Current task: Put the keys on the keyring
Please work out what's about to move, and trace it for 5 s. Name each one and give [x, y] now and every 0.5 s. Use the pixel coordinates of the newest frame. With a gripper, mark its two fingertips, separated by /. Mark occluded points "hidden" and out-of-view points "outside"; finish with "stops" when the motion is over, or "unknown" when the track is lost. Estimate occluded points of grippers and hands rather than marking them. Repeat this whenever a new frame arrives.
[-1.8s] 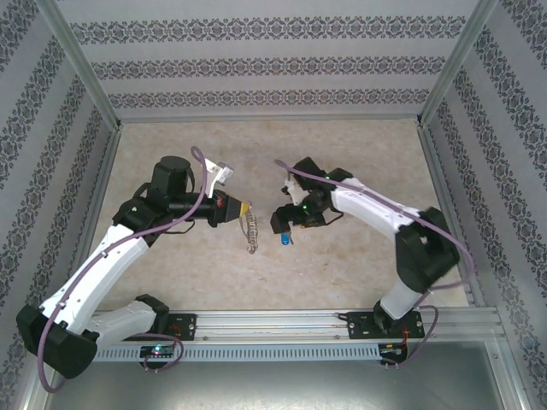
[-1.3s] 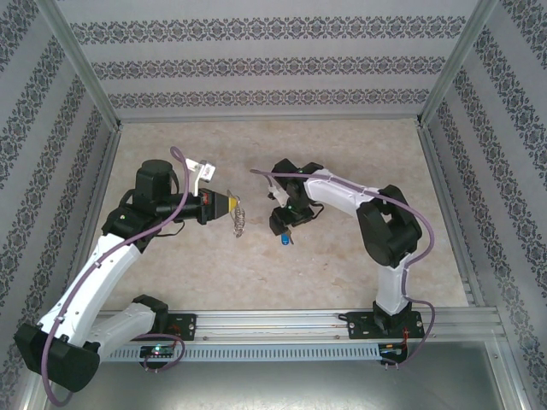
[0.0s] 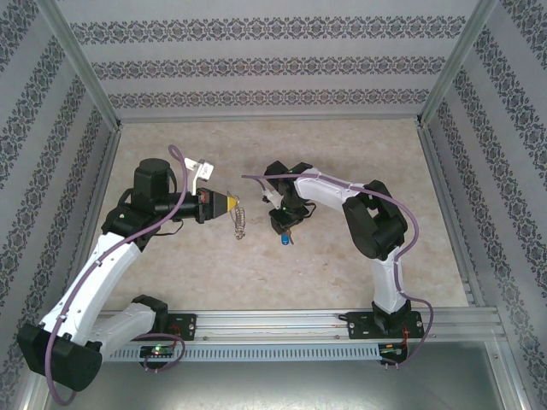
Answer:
metal keyring holder with rings: [238, 216] [240, 220] [237, 221] [237, 222] [238, 222] [239, 222] [239, 221] [239, 215] [240, 204] [244, 203] [247, 204]
key with blue tag: [286, 237] [287, 238] [290, 241] [291, 244] [291, 244] [291, 244] [288, 240] [273, 216] [264, 201] [256, 190] [252, 194]
robot's left gripper: [235, 202]/[235, 202] [232, 202]/[232, 202] [231, 203]/[231, 203] [231, 204]/[231, 204] [232, 205]/[232, 205] [232, 205]/[232, 205] [233, 205]/[233, 205] [234, 197]/[234, 197] [237, 180]/[237, 180] [240, 183]/[240, 183] [242, 187]/[242, 187]
robot's right gripper: [281, 232]/[287, 228] [282, 233]/[286, 231] [283, 235]/[288, 232] [285, 238]/[291, 235] [287, 239]/[292, 236] [286, 239]/[291, 237] [289, 238]/[289, 238] [278, 212]/[278, 212] [266, 193]/[266, 193] [256, 185]/[257, 185] [253, 187]/[254, 186]

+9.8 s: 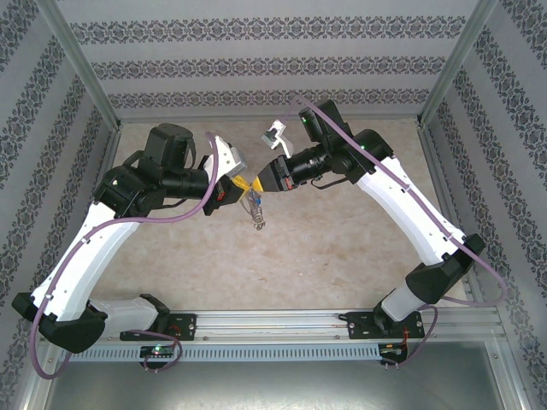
robot's right gripper: [255, 188]/[255, 187] [254, 186]/[255, 186] [257, 185]/[258, 185] [256, 175]/[257, 175] [263, 185]/[263, 185] [267, 197]/[267, 197] [264, 197]/[264, 197] stops

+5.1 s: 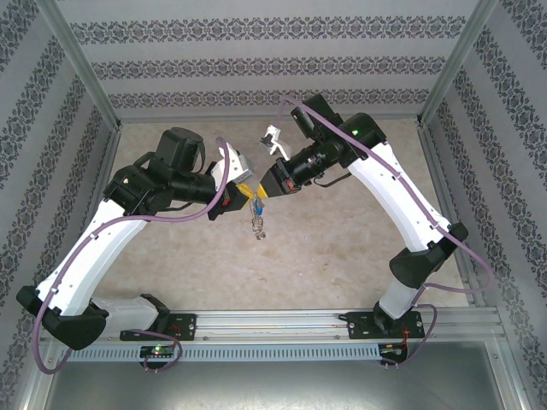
metal keyring holder with rings: [256, 216] [257, 217] [256, 218] [257, 217] [258, 216] [260, 210] [264, 198] [268, 187] stops
key with blue tag: [258, 205] [260, 203] [261, 204] [261, 206] [262, 205] [263, 197] [265, 184] [273, 170] [270, 172] [266, 169] [270, 173]
robot's left gripper: [253, 198]/[253, 198] [253, 199]/[253, 199] [254, 199]/[254, 199] [254, 200]/[254, 200] [254, 199]/[254, 199] [258, 197]/[258, 197] [262, 169]/[262, 169] [266, 158]/[266, 158] [265, 154]/[265, 154] [264, 152]/[264, 152] [262, 152]/[262, 160]
robot's right gripper: [261, 196]/[261, 195] [262, 193]/[263, 193] [263, 194]/[264, 194] [264, 196]/[264, 196] [263, 197]/[264, 197] [271, 186]/[280, 181] [281, 169]/[288, 154] [273, 160]/[277, 147] [267, 160]/[268, 155] stops

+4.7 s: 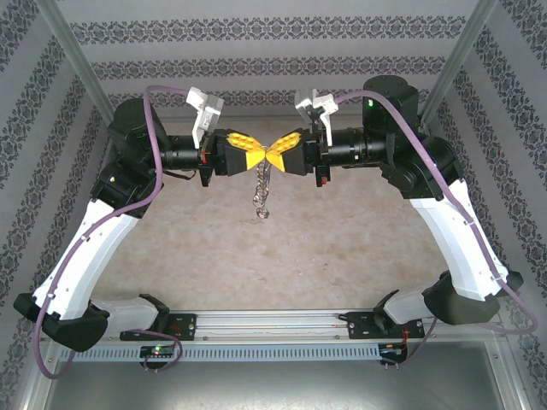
metal keyring holder with rings: [262, 183] [268, 187] [274, 201] [275, 202] [276, 201] [278, 201] [280, 204] [280, 198] [277, 194] [274, 192] [265, 185]
key with blue tag: [266, 169] [273, 175] [281, 194] [280, 194] [279, 192] [282, 188] [284, 186] [283, 183] [282, 182] [280, 181] [272, 178]
robot's left gripper: [264, 152]/[264, 152] [258, 154]/[259, 164] [267, 166]/[270, 182] [273, 176]/[275, 184] [274, 183]/[274, 183] [275, 180]/[275, 180] [276, 180]/[276, 180] [275, 175]/[275, 175] [275, 174]/[275, 174] [272, 164]/[272, 164] [273, 158]/[273, 158]
robot's right gripper: [268, 158]/[268, 157] [272, 164]/[272, 163] [281, 182]/[281, 181] [281, 187]/[281, 186] [281, 187]/[281, 186] [292, 186]/[296, 175] [293, 176]/[294, 164] [289, 179]/[289, 170] [287, 174]/[287, 173] [285, 173]/[285, 173] [277, 171]/[277, 170]

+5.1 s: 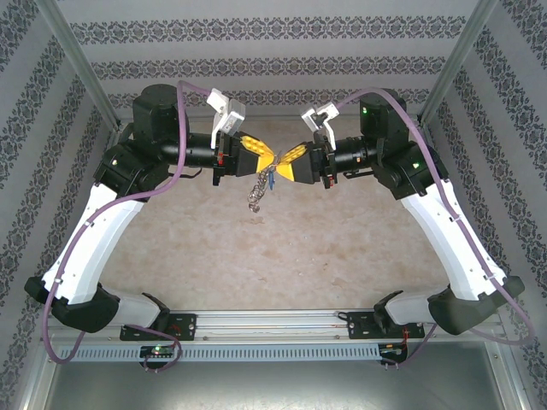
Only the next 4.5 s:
metal keyring holder with rings: [262, 183] [274, 183] [275, 184] [274, 176] [278, 180] [274, 206] [271, 215] [278, 217] [282, 215] [277, 205]
key with blue tag: [271, 178] [274, 173] [279, 169] [278, 167] [284, 172] [285, 198] [283, 203] [281, 207] [280, 208] [277, 193]
robot's left gripper: [273, 158]/[273, 158] [273, 153]/[273, 153] [274, 149]/[274, 149] [273, 144]/[273, 144] [264, 145]/[265, 154] [265, 170]/[267, 182] [270, 180]/[271, 193] [274, 184]/[275, 195] [276, 193]/[276, 193] [276, 184]/[276, 184]
robot's right gripper: [277, 171]/[277, 169] [288, 165]/[291, 153] [280, 159]/[284, 147] [276, 152]/[277, 148] [282, 157]/[283, 156] [282, 192]/[283, 192] [282, 194]/[282, 193] [279, 197]/[279, 197] [280, 197]/[280, 196] [286, 202]/[288, 193]

